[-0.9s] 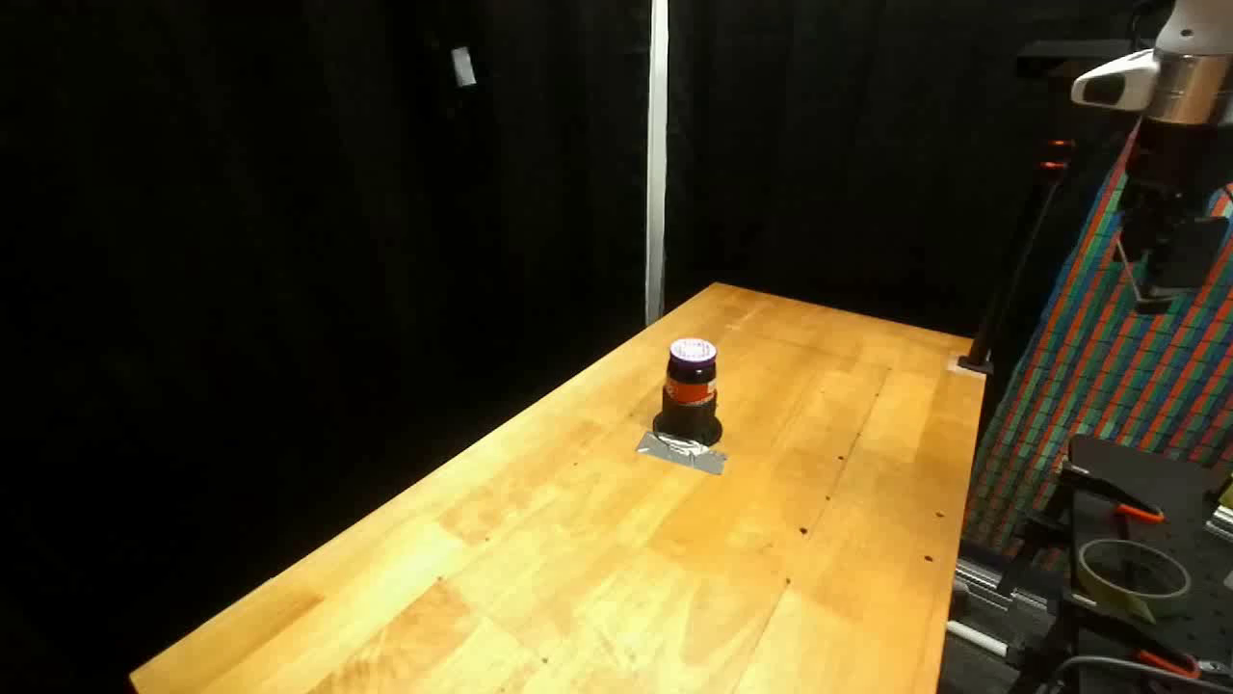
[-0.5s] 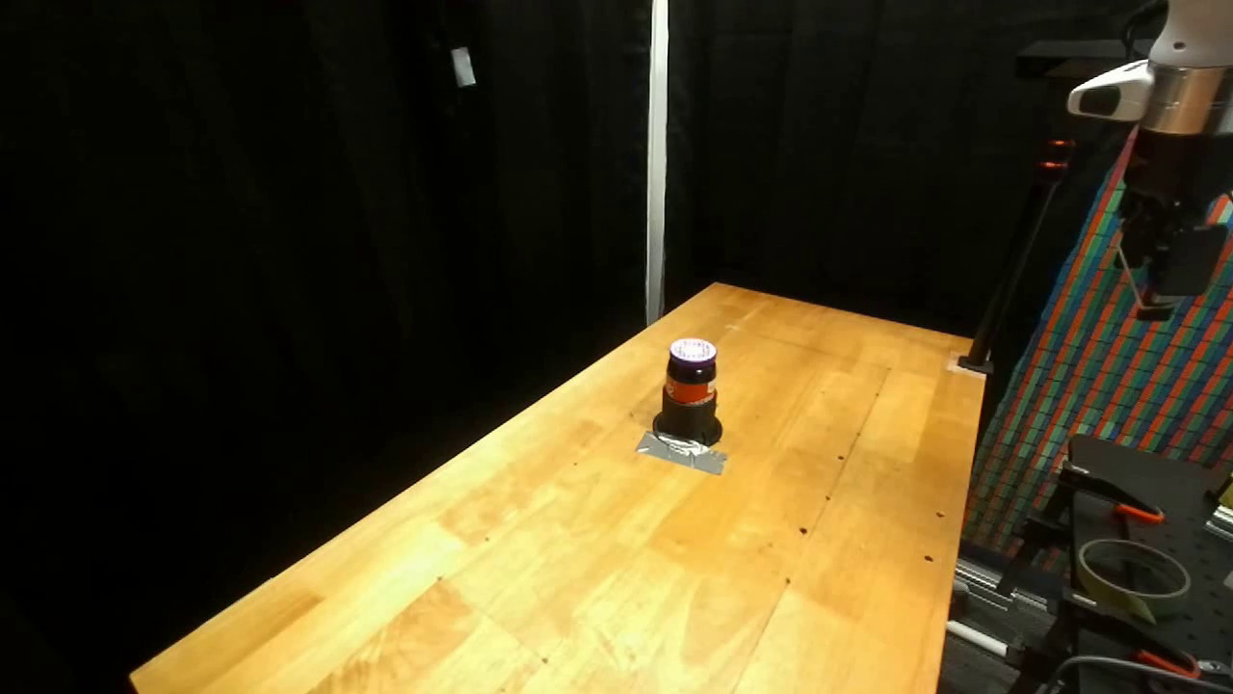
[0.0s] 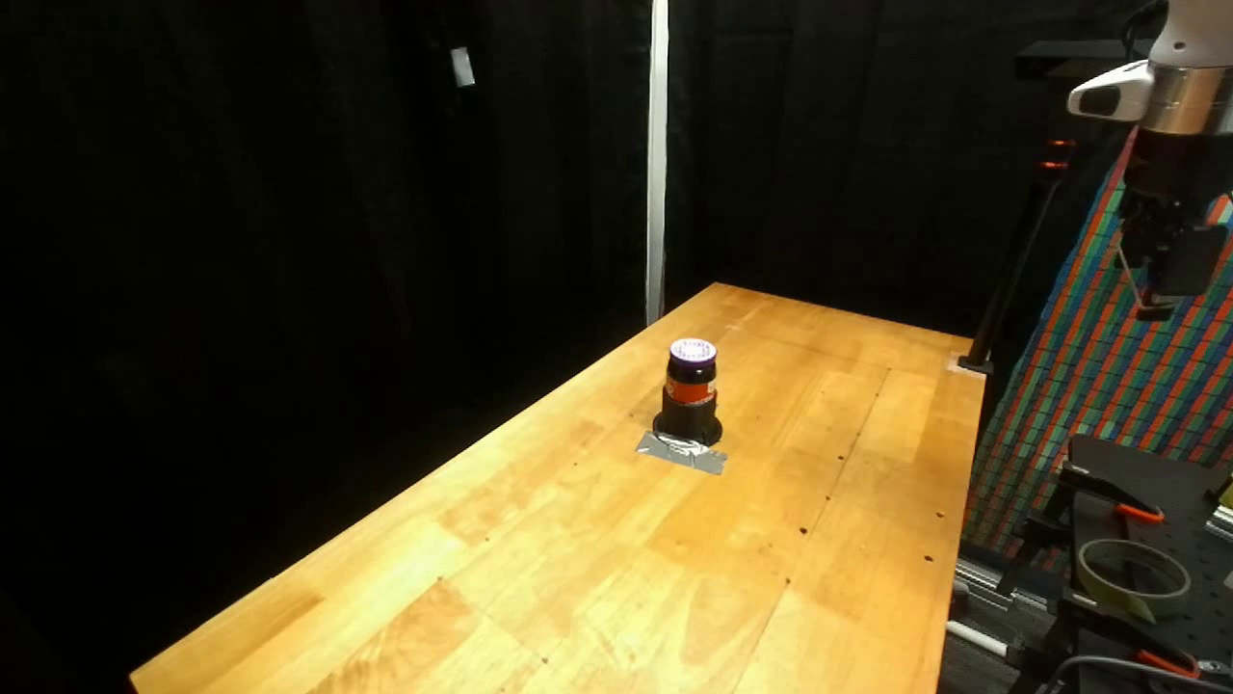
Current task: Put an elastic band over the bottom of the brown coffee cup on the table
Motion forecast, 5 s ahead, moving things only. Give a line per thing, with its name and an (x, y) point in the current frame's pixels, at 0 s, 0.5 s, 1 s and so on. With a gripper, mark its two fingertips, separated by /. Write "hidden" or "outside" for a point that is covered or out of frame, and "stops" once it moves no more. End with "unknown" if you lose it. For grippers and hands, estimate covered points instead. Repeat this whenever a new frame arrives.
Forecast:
thin elastic band: (1142, 280) (1142, 280) (1035, 288) (919, 296) (813, 312) (721, 326) (692, 331) (686, 343) (687, 354) (698, 362) (708, 369)
gripper: (1129, 266)/(1152, 315) (1129, 266)/(1152, 315) (1084, 265)/(1100, 311) (924, 295)/(923, 329) (797, 316)/(778, 347) (735, 321)/(709, 349) (704, 325)/(676, 352) (695, 337)/(667, 363) (702, 352)/(674, 379) (717, 357)/(692, 383) (736, 365)/(714, 392)

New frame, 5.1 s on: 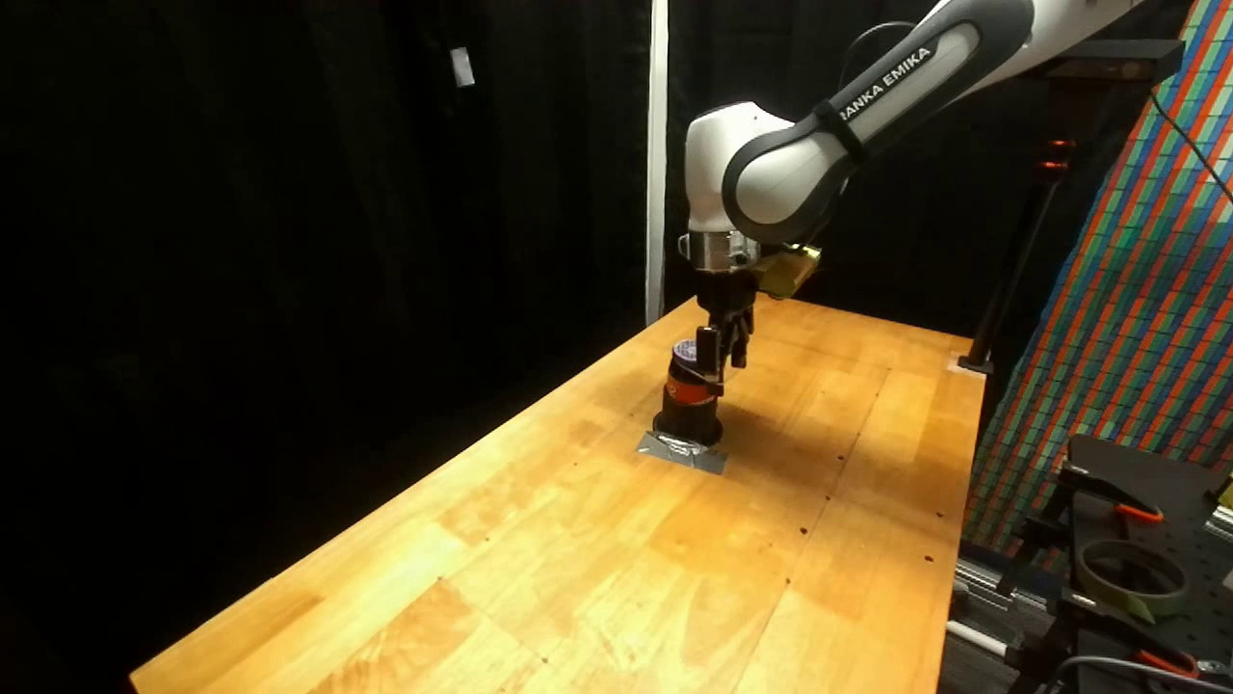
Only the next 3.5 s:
gripper: (740, 367)/(719, 393) (752, 378)/(739, 396) (744, 384)/(742, 387) (751, 387)/(749, 390) (760, 375)/(758, 378) (770, 374)/(768, 377) (774, 366)/(772, 369) (779, 386)/(777, 391)

